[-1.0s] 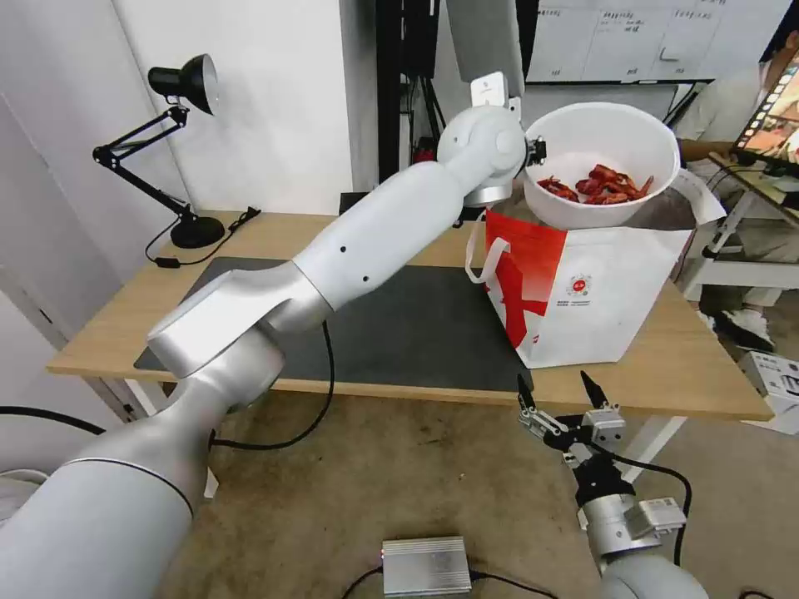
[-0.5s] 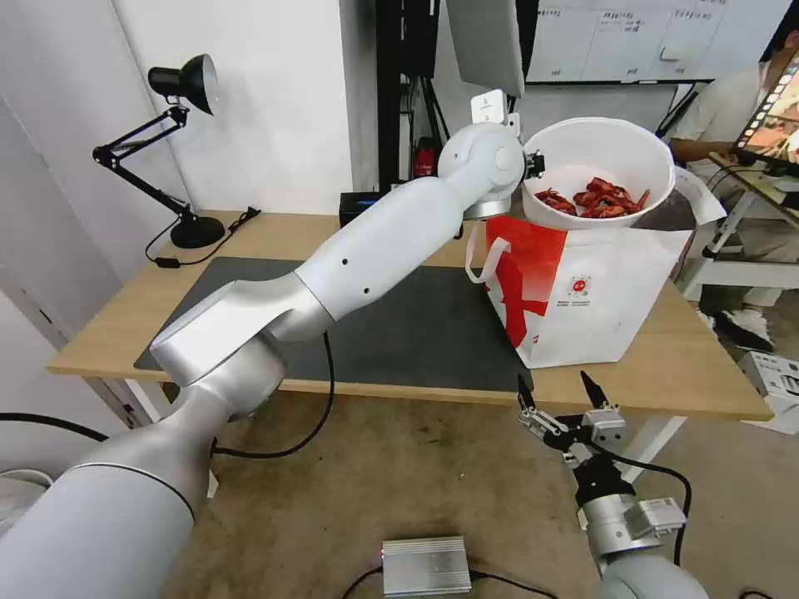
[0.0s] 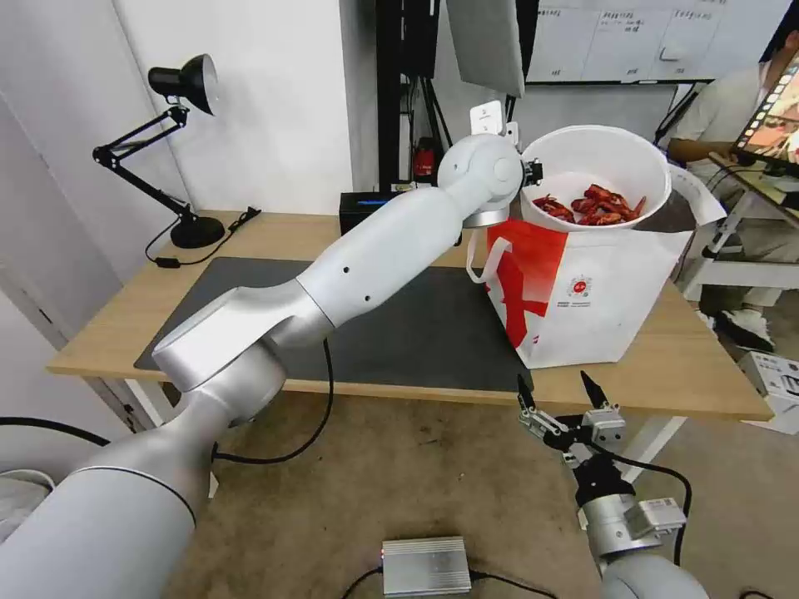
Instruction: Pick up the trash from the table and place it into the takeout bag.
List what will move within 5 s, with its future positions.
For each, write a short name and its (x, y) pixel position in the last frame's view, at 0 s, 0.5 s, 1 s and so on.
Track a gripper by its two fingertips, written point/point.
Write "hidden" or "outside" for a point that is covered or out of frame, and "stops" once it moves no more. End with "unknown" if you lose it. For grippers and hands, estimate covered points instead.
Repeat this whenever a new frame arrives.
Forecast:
robot's left gripper: (526, 176)/(527, 176) (517, 180)/(544, 174) (506, 172)/(565, 162) (462, 155)/(515, 161) (407, 170)/(455, 184) (341, 209)/(388, 223) (286, 259)/(336, 271) (253, 286)/(305, 296) (229, 322)/(285, 330) (219, 337)/(276, 343) (216, 340)/(273, 346)

